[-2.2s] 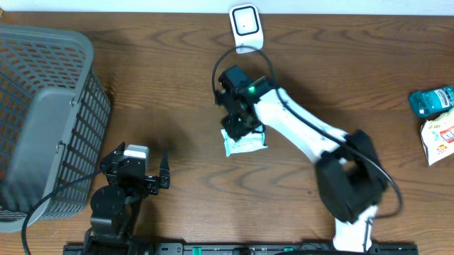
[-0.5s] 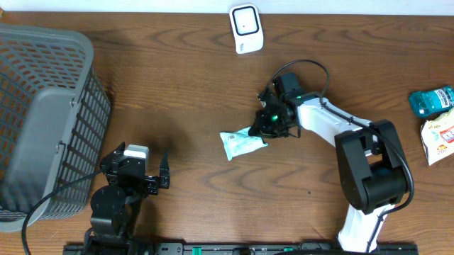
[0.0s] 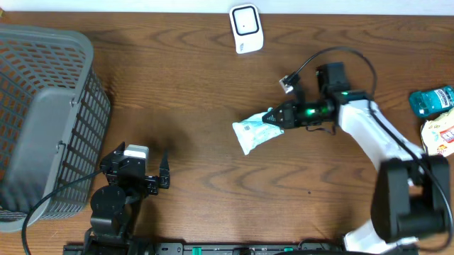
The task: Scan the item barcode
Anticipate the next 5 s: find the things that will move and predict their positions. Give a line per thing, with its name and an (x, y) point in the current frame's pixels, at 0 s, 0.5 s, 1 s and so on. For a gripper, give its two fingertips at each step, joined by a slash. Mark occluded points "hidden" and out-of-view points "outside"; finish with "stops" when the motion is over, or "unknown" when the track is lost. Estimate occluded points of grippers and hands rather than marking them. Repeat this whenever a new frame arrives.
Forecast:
light teal wipes packet: (256, 131) (258, 132) (245, 133) hidden hidden hidden (253, 23) (253, 33) (260, 49) (260, 55) (260, 55)
robot's right gripper: (264, 118)/(264, 118) (268, 118)/(268, 118) (257, 119)/(257, 119) (243, 69)/(243, 69) (257, 24)/(257, 24) (247, 9)/(247, 9) (233, 34)/(233, 34) (237, 41)/(237, 41) (234, 54)/(234, 54) (233, 57)/(233, 57) (228, 52)/(254, 42)

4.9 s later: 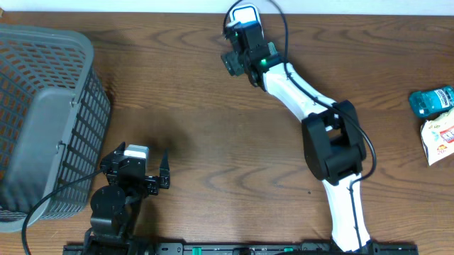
light teal wipes packet: (260, 55) (262, 53) (265, 50) hidden hidden (403, 125) (403, 123) stops
robot's right gripper: (228, 54)/(251, 42) (233, 63)/(261, 54) (257, 62)/(257, 62) (291, 58)/(291, 58) (401, 88)/(401, 88) (394, 99)/(429, 114) (427, 57)/outside (440, 97)/outside (418, 142)/outside (415, 204)/outside (424, 250)/outside

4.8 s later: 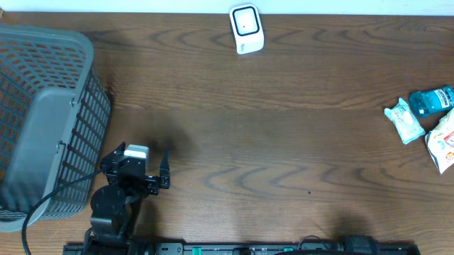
robot's right gripper: (419, 243)/outside (421, 212)/outside (388, 148)/(429, 158) (367, 135)/(400, 146) (353, 136)/(383, 148) stops

